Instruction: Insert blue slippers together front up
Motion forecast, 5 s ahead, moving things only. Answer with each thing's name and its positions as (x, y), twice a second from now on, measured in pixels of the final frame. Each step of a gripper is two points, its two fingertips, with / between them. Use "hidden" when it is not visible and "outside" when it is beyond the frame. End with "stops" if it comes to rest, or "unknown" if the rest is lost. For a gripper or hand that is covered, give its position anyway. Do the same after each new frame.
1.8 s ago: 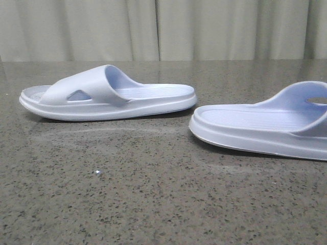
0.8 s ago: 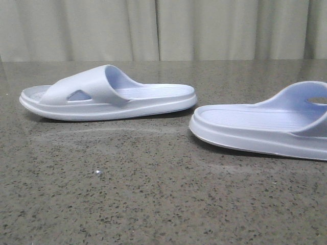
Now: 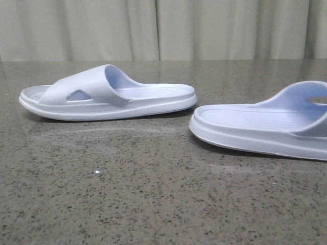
light blue slipper: (291, 126) (291, 126) (291, 126) (291, 126) (291, 126) (291, 126) (287, 126) (282, 124) (280, 123) (280, 122) (280, 120)
left gripper: outside outside outside outside outside outside outside outside (27, 67)/(9, 92) (38, 78)/(21, 101) (42, 89)/(32, 103)

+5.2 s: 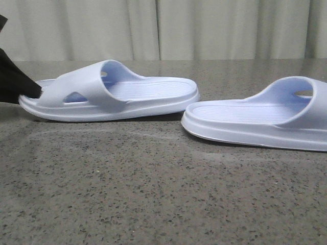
light blue slipper: (108, 94) (87, 76) (87, 75) (86, 76) (88, 60) (87, 62) (87, 66) (81, 79) (87, 71) (98, 74) (111, 81)
light blue slipper: (280, 118) (272, 80) (258, 41) (237, 22) (223, 37) (212, 48) (175, 52) (139, 61) (147, 55) (161, 60) (175, 67)
left gripper: (39, 92)/(34, 100) (12, 65)/(6, 75) (13, 63)/(7, 73) (13, 64)/(6, 74) (16, 53)/(10, 63) (16, 52)/(10, 62) (16, 52)/(10, 62) (14, 57)/(8, 67) (19, 53)/(13, 64) (31, 55)/(25, 65) (44, 57)/(37, 68)
right gripper: outside outside outside outside (299, 22)/(306, 31) (284, 42)/(290, 50) (243, 47)/(249, 54) (200, 52)/(205, 59) (207, 46)/(213, 54) (239, 29)/(240, 37) (278, 8)/(273, 17)

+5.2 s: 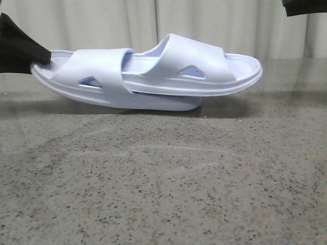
light blue slipper: (115, 83) (117, 92) stops
light blue slipper: (181, 70) (173, 64) (174, 65) stops
left gripper: (49, 58)/(42, 69) (50, 59)/(32, 79) outside outside outside outside outside outside outside outside outside

